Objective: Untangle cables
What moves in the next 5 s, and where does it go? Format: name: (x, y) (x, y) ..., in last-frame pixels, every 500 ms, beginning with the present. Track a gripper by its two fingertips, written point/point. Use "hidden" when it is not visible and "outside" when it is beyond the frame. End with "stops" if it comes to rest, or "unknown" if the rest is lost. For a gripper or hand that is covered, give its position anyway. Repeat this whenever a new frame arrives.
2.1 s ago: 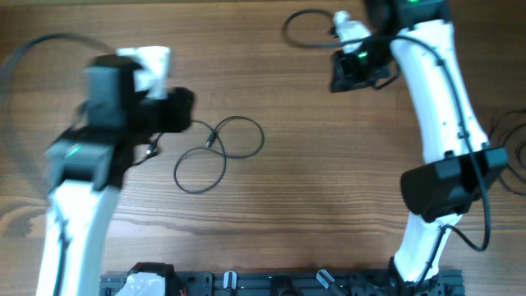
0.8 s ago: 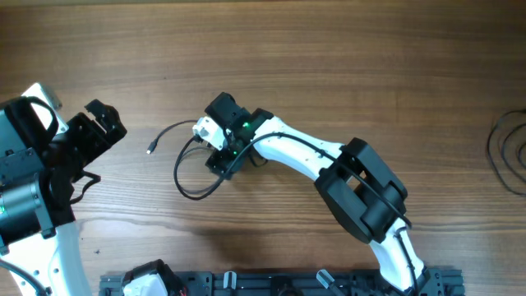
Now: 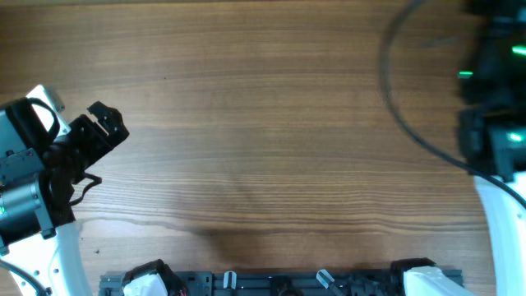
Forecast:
thin black cable: hidden hidden hidden (511, 150) (511, 150) (515, 144) (520, 136) (520, 136) (520, 136) hidden (520, 136)
coiled black cable: hidden (510, 152) (510, 152) (510, 152) (510, 152) (514, 145) (519, 136) (519, 136) (519, 136) hidden (519, 136)
robot's left gripper: (79, 142)/(118, 113) (82, 148)/(122, 120) (85, 155)/(127, 130) (88, 156)/(130, 131) (92, 162)/(134, 137) (92, 161)/(134, 137) (93, 161)/(133, 137) (93, 161)/(133, 137) (94, 160)/(135, 136) (113, 143)/(158, 130) (114, 144)/(159, 131)
robot's right gripper: outside outside outside outside (485, 144)/(485, 144) (479, 161)/(479, 161) outside outside outside (366, 282)/(392, 193) outside

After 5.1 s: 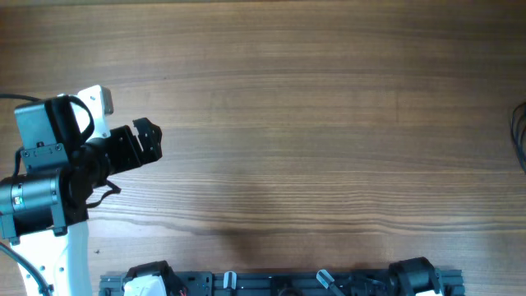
robot's left gripper: (113, 143)/(159, 131) (113, 143)/(159, 130) (114, 144)/(159, 131) (114, 145)/(160, 133) (114, 145)/(160, 133) (114, 146)/(160, 133) (113, 145)/(159, 134) (102, 165)/(155, 158) (113, 251)/(168, 250) (161, 146)/(195, 158) (131, 157)/(159, 146)
robot's right gripper: outside (371, 290)/(400, 251) (399, 141)/(459, 126) (394, 133)/(431, 136) (387, 149)/(420, 161) (385, 152)/(418, 164) (394, 147)/(427, 157) stops

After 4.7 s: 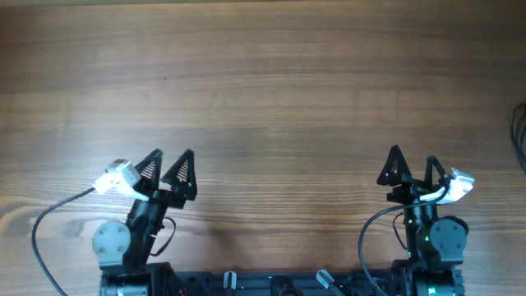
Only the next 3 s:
robot's left gripper: (158, 150)/(187, 150) (128, 166)/(155, 149) (132, 163)/(168, 152) stops

